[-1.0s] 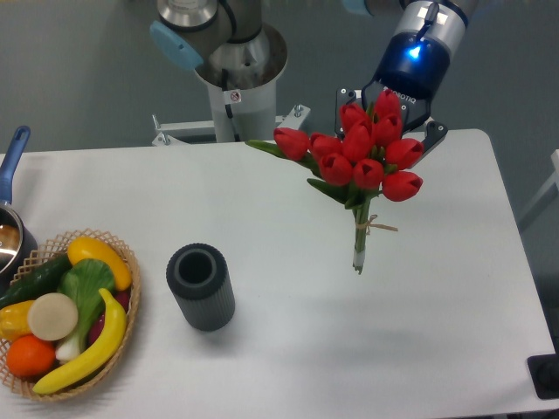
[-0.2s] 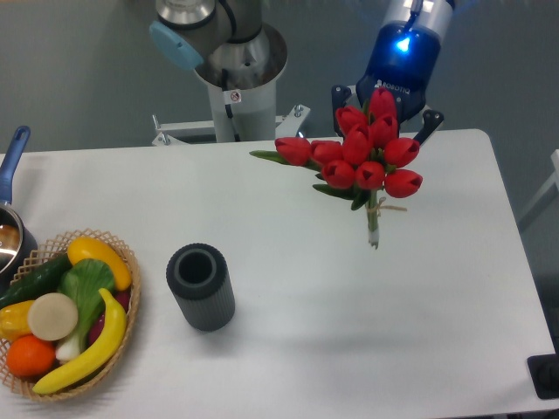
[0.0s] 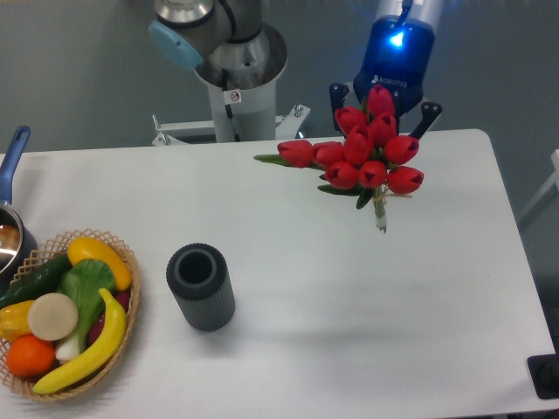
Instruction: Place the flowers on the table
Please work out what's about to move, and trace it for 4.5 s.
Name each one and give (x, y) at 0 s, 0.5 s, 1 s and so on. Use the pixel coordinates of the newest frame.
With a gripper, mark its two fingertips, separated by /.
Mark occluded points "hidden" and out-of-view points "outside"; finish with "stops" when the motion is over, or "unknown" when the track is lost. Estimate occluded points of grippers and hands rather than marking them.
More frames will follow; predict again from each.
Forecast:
red tulip bouquet: (361, 155) (359, 169) (362, 189) (368, 211) (373, 233) (365, 260) (360, 265) (360, 269) stops
gripper: (383, 175)/(352, 168) (376, 180)/(347, 176) (383, 192)/(357, 189) (392, 209)/(368, 205) (393, 226)/(372, 221) (384, 256)/(364, 248) (376, 264)/(356, 255) (391, 265)/(348, 249) (392, 245)/(343, 231) (425, 175)/(373, 160)

